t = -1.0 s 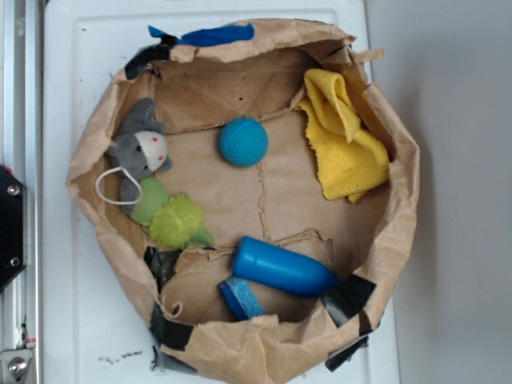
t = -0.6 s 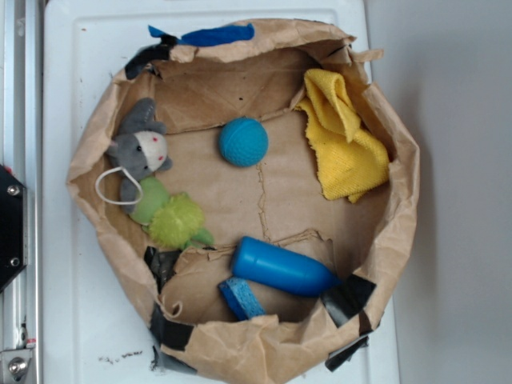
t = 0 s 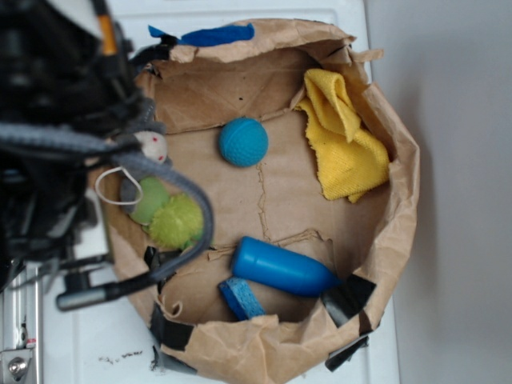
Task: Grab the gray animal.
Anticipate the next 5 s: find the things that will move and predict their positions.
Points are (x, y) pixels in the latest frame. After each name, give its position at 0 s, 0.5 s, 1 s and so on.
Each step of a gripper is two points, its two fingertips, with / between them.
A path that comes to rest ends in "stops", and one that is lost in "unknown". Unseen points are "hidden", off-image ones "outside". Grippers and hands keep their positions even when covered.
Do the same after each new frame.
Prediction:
robot's right gripper: (84, 124)/(98, 249) (214, 133)/(195, 237) (239, 128)/(196, 216) (239, 128)/(196, 216) (233, 135)/(191, 219) (218, 144)/(185, 219) (185, 128)/(155, 198) (150, 135)/(117, 205) (154, 146)/(125, 216) (153, 157)/(137, 231) (152, 165)/(143, 241)

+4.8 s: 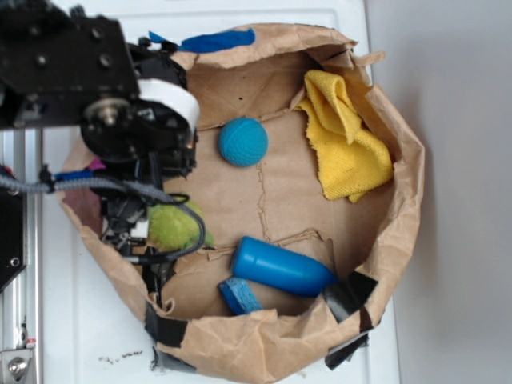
gray plush donkey: (133, 158) (129, 160) (126, 160) (125, 158) (125, 159) hidden hidden hidden (164, 173) (200, 171) (217, 174)
green fuzzy plush toy: (168, 219) (167, 219) (166, 218) (166, 218) (165, 218) (165, 219) (166, 220) (170, 221) (178, 220) (192, 215) (204, 201)
robot's right gripper: (153, 160)/(141, 236) (149, 168)/(140, 243) (141, 158)/(132, 231) (144, 161)/(132, 234) (145, 161)/(133, 234) (151, 168)/(138, 236) (152, 183)/(142, 231) (156, 188)/(147, 228) (190, 188)/(184, 227) (234, 194)/(229, 235) (247, 189)/(243, 233)

